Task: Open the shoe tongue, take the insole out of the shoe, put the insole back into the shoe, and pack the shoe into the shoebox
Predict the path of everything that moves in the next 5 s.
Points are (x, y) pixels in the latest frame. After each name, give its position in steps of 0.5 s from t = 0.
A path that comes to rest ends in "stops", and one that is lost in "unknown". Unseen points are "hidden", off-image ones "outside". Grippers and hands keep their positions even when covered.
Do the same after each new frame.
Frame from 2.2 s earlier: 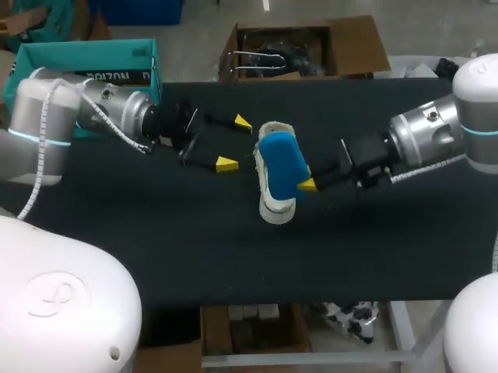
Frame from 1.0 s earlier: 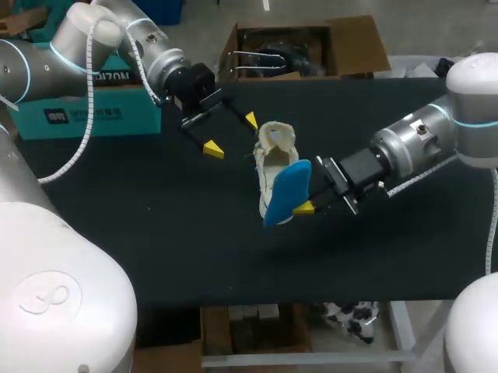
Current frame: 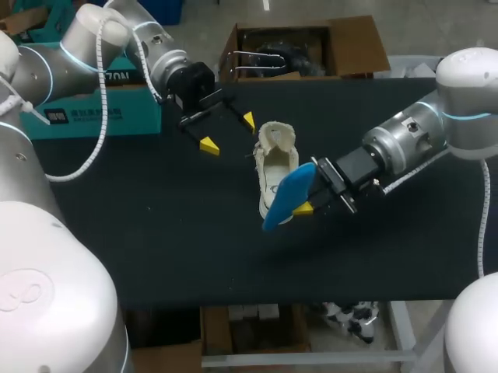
blue and cream insole: (289, 195) (287, 192) (284, 187) (277, 177) (276, 173) (274, 170) (273, 171) (272, 168) (273, 171) (270, 176) (267, 175)
robot's left gripper: (233, 134) (233, 134) (226, 137) (229, 156) (230, 162) (245, 170) (256, 173) (263, 174) (265, 175) (265, 171) (267, 170)
robot's right gripper: (297, 210) (297, 210) (293, 199) (290, 194) (289, 188) (288, 186) (287, 187) (286, 186) (285, 189) stops

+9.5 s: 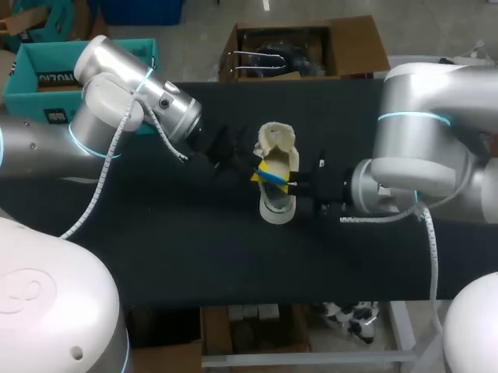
robot's left gripper: (263, 173) (264, 177) (268, 176) (267, 178) (269, 182) (268, 178) (269, 178) (273, 180) (270, 180) (247, 166) (222, 162)
robot's right gripper: (285, 186) (288, 186) (291, 188) (294, 189) (292, 191) (291, 189) (294, 188) (289, 191) (286, 188) (287, 200) (283, 204)

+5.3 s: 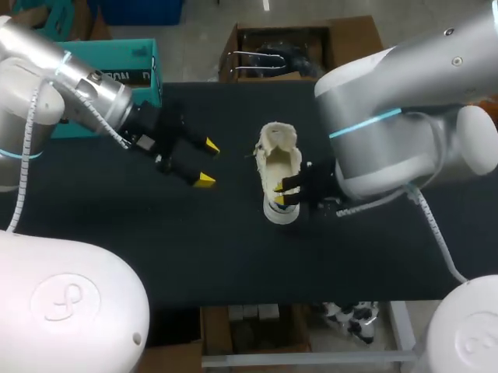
robot's left gripper: (210, 163) (194, 162) (184, 161) (189, 162) (194, 168) (224, 176) (230, 178) (251, 179) (258, 170) (262, 166) (259, 160)
robot's right gripper: (281, 197) (275, 193) (271, 205) (291, 193) (306, 184) (339, 179) (347, 175) (378, 162) (381, 165) (390, 165) (405, 171)

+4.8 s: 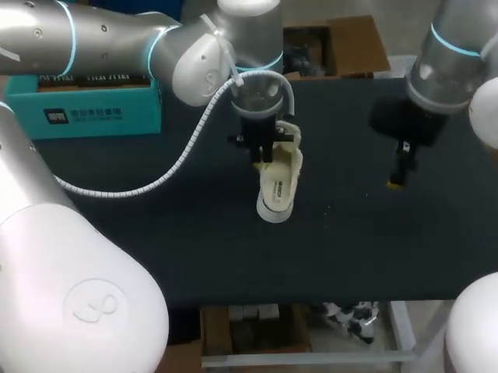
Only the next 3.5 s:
white canvas shoe: (279, 171) (268, 166) (233, 118) (171, 64) (106, 39) (82, 59) (87, 84) (89, 92)
blue and cream insole: (278, 173) (265, 169) (230, 122) (169, 68) (104, 43) (80, 63) hidden hidden
robot's left gripper: (262, 162) (256, 155) (228, 107) (155, 40) (77, 5) (63, 39) (72, 67) (79, 75)

